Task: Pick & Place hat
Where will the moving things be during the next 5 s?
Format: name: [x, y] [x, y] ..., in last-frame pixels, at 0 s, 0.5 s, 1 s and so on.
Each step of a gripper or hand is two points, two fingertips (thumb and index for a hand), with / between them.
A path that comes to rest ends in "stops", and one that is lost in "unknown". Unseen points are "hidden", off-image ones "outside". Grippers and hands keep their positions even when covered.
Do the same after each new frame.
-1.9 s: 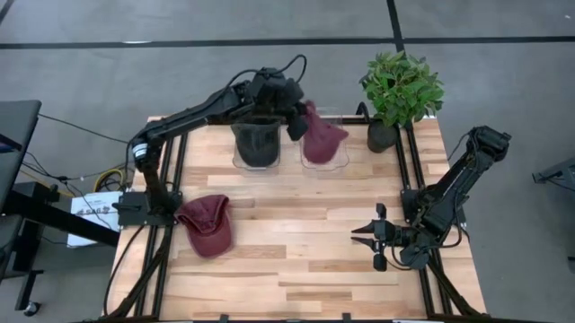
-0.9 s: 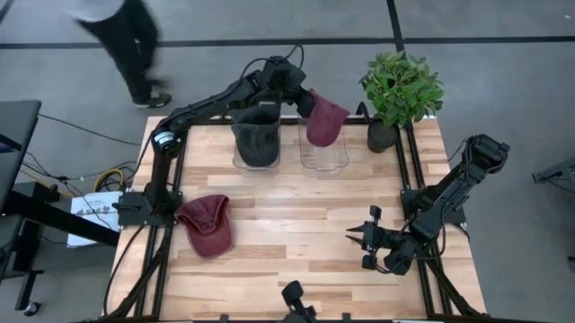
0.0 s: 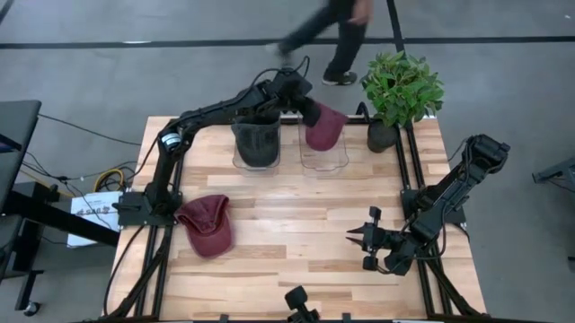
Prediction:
robot's left gripper: [315, 103]/[315, 104] [312, 106]/[313, 107] [306, 99]/[306, 99] [312, 107]/[312, 107] [315, 116]/[316, 118] [312, 114]/[316, 122] [315, 113]/[318, 121] [314, 109]/[314, 116] [312, 107]/[312, 113] [308, 115]/[307, 121] [279, 163]/[278, 171]
robot's right gripper: [347, 237]/[347, 232] [347, 237]/[347, 232] [347, 237]/[347, 232] [347, 237]/[347, 233] [347, 237]/[347, 233] [347, 237]/[347, 233] [347, 237]/[347, 232] [347, 237]/[347, 232] [347, 237]/[348, 233] [343, 224]/[344, 220] [343, 182]/[346, 179]

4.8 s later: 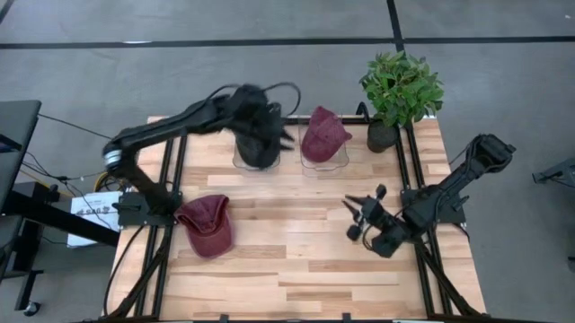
robot's left gripper: [294, 141]/[293, 149] [262, 185]/[261, 194] [254, 211]/[251, 219] [252, 215]/[249, 223] stops
robot's right gripper: [342, 200]/[345, 196] [339, 167]/[342, 164] [328, 154]/[330, 151] [333, 153]/[336, 150] [343, 133]/[346, 130] [343, 122]/[346, 120] [333, 135]/[336, 132] [325, 146]/[328, 143] [336, 157]/[339, 154] [351, 127]/[354, 125] [343, 133]/[346, 130]

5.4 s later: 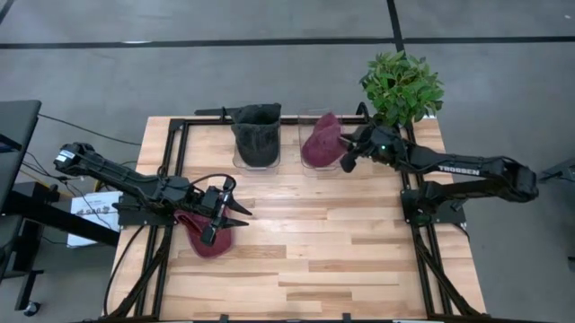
robot's left gripper: [252, 215]/[249, 224] [252, 215]/[249, 224] [252, 216]/[249, 224] [252, 216]/[249, 224] [252, 216]/[249, 224] [252, 216]/[249, 224] [252, 216]/[249, 224] [252, 216]/[249, 224] [252, 215]/[249, 223] [277, 187]/[276, 195] [289, 164]/[289, 172]
robot's right gripper: [338, 139]/[340, 136] [337, 145]/[342, 139] [339, 154]/[346, 142] [331, 148]/[338, 136] [326, 142]/[334, 132] [332, 132]/[334, 131] [322, 136]/[322, 136] [322, 145]/[322, 145] [316, 153]/[316, 153] [317, 161]/[317, 161] [316, 155]/[316, 155]

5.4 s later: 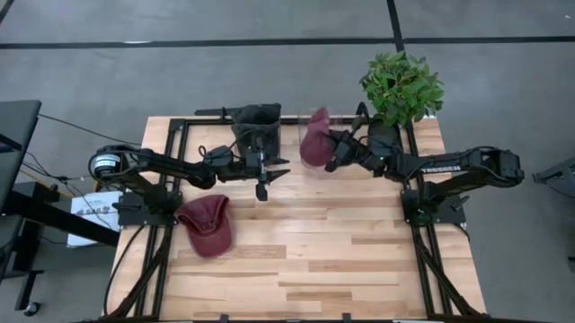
maroon baseball cap: [317, 139] [318, 175] [319, 210] [313, 232] [314, 239] [311, 236] [312, 239] [303, 241] [296, 237] [299, 221] [310, 205]
robot's left gripper: [290, 163]/[290, 170] [290, 177]/[289, 184] [289, 206]/[286, 213] [289, 207]/[287, 215] [300, 210]/[298, 217] [305, 224]/[301, 230] [302, 229]/[301, 231] [299, 229]/[299, 229] [296, 229]/[296, 229] [302, 212]/[302, 212] [310, 197]/[310, 198]
robot's right gripper: [320, 130]/[320, 130] [308, 172]/[308, 172] [314, 209]/[314, 209] [317, 226]/[317, 226] [318, 232]/[318, 232] [318, 230]/[318, 230] [318, 230]/[318, 230] [316, 223]/[315, 220] [318, 228]/[315, 219] [330, 210]/[330, 201] [340, 232]/[339, 225]

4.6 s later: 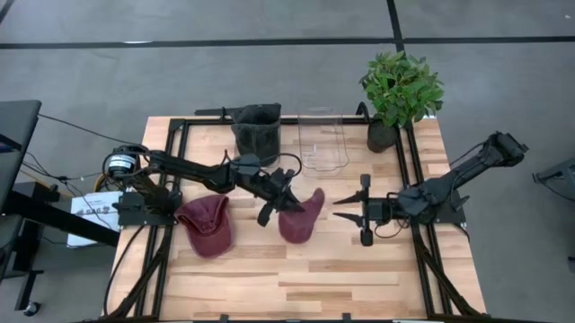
maroon baseball cap: [299, 218] [311, 192] [311, 149] [306, 138] [310, 129] [313, 121] [315, 119] [316, 122] [318, 127] stops
human hand: outside outside outside outside outside [301, 306]/[296, 292] [301, 304]/[297, 291] [300, 301]/[299, 289] [302, 300]/[301, 290] [308, 308]/[306, 297] [305, 303]/[304, 293]
robot's left gripper: [304, 211]/[304, 211] [311, 186]/[311, 186] [309, 127]/[309, 127] [320, 119]/[320, 119] [323, 119]/[323, 119] [321, 109]/[321, 109] [323, 111]/[323, 111] [320, 104]/[321, 104] [323, 104]/[323, 104] [326, 108]/[327, 113] [331, 119]/[330, 124]
robot's right gripper: [332, 213]/[332, 204] [343, 236]/[341, 229] [349, 241]/[347, 234] [344, 232]/[342, 225] [339, 221]/[338, 214] [338, 213]/[338, 206] stops

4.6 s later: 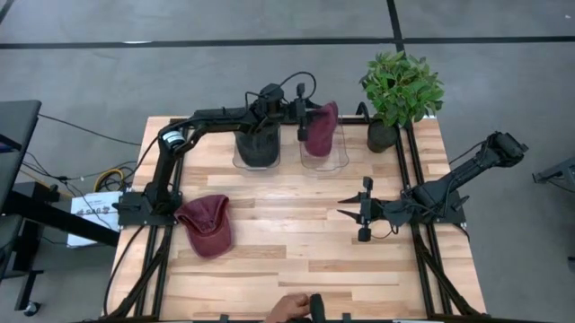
human hand: [309, 310]/[307, 299] [304, 302]/[303, 292] [302, 298]/[300, 290] [303, 300]/[300, 292] [304, 301]/[301, 291] [304, 302]/[301, 291] [301, 300]/[297, 291] outside outside outside outside
robot's left gripper: [328, 110]/[328, 116] [329, 120]/[329, 125] [322, 105]/[322, 110] [323, 108]/[324, 115] [324, 105]/[324, 110] [326, 106]/[326, 113] [323, 101]/[324, 108] [312, 114]/[314, 123] [259, 176]/[262, 182] [222, 215]/[225, 220] [195, 245]/[195, 251]

